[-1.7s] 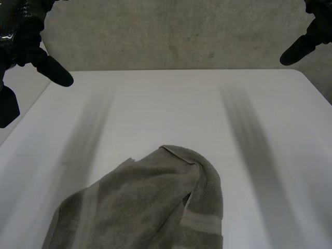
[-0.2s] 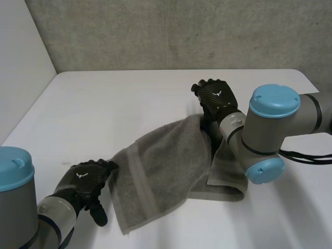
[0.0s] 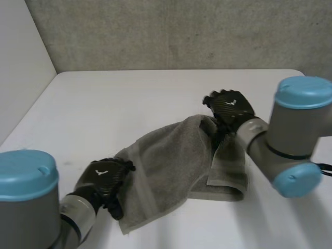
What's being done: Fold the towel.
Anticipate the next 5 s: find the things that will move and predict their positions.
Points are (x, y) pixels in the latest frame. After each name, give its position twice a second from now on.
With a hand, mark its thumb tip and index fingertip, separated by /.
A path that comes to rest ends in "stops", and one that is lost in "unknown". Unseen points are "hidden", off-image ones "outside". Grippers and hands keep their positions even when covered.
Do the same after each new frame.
gray towel: (174, 166) (174, 166) (174, 166) (174, 166) (174, 165) (174, 165) (174, 165) (179, 161) (183, 151) (181, 136) (180, 121)
left black-gloved robot hand: (119, 217)/(134, 168) (135, 219)/(148, 181) (139, 218)/(151, 186) (138, 215)/(149, 187) (131, 224)/(144, 192) (126, 233)/(141, 197) (129, 225)/(141, 198) (122, 190)/(130, 174) (100, 147)/(104, 132) (78, 114)/(75, 97) (55, 82)/(46, 62)
right black-gloved robot hand: (215, 144)/(204, 102) (236, 174)/(221, 132) (242, 185)/(226, 143) (242, 185)/(226, 143) (242, 185)/(226, 143) (242, 185)/(226, 143) (242, 186)/(225, 144) (247, 184)/(231, 142) (262, 159)/(250, 122) (284, 110)/(279, 84) (305, 61)/(308, 45)

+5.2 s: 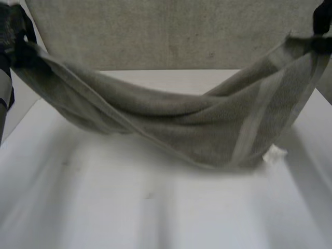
gray towel: (179, 117) (174, 134) (171, 145) (171, 145) (171, 145) (171, 145) (169, 143) (167, 141) (173, 149) (184, 161) (179, 145)
left black-gloved robot hand: (48, 71)/(37, 51) (71, 95)/(67, 82) (84, 111)/(84, 102) (84, 114)/(84, 106) (85, 116)/(85, 108) (85, 117)/(85, 109) (84, 116)/(84, 109) (83, 115)/(83, 108) (79, 135)/(80, 126) (75, 158)/(78, 148) (86, 130)/(86, 119)
right black-gloved robot hand: (312, 46)/(317, 33) (283, 77)/(283, 48) (262, 129)/(255, 96) (255, 180)/(244, 155) (256, 181)/(246, 156) (259, 185)/(248, 157) (261, 168)/(253, 146) (264, 145)/(260, 132) (276, 140)/(271, 129) (288, 137)/(281, 125) (270, 114)/(264, 101)

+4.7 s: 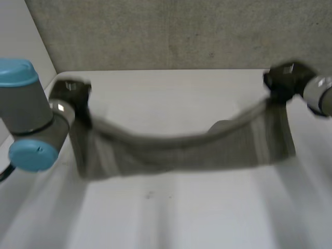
gray towel: (182, 149) (177, 143) (173, 137) (169, 132) (176, 141) (184, 150) (184, 149) (187, 144) (187, 144) (187, 144) (192, 144)
left black-gloved robot hand: (89, 123)/(87, 112) (85, 135)/(85, 124) (81, 147)/(84, 136) (77, 159)/(83, 148) (66, 170)/(75, 158) (55, 181)/(66, 167) (79, 136)/(86, 127) (99, 125)/(106, 105) (92, 126)/(102, 83) (101, 155)/(107, 106) (102, 158)/(108, 110)
right black-gloved robot hand: (273, 100)/(268, 87) (268, 124)/(261, 110) (263, 149)/(254, 133) (258, 174)/(247, 157) (290, 163)/(280, 149) (323, 153)/(313, 142) (292, 137)/(282, 123) (284, 130)/(273, 110) (288, 134)/(275, 98) (290, 171)/(278, 149) (302, 164)/(294, 151)

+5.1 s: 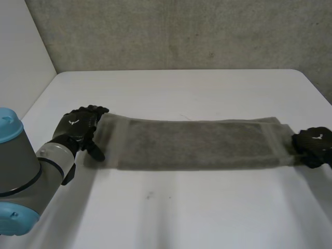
gray towel: (193, 144) (195, 148) (191, 152) (184, 153) (177, 152) (170, 154) (164, 155) (162, 156) (159, 157) stops
left black-gloved robot hand: (102, 159)/(108, 110) (100, 155)/(105, 105) (122, 150)/(129, 99) (145, 153)/(154, 102) (147, 162)/(155, 111) (148, 147)/(152, 95) (146, 135)/(147, 81) (141, 128)/(140, 72) (135, 121)/(133, 63) (105, 104)/(105, 37) (83, 92)/(85, 18)
right black-gloved robot hand: (304, 162)/(298, 151) (223, 135)/(209, 117) (202, 144)/(185, 113) (218, 152)/(203, 120) (226, 135)/(214, 115) (205, 142)/(191, 107) (196, 139)/(180, 94) (202, 121)/(189, 74) (209, 103)/(198, 54) (246, 85)/(240, 31) (270, 77)/(266, 18)

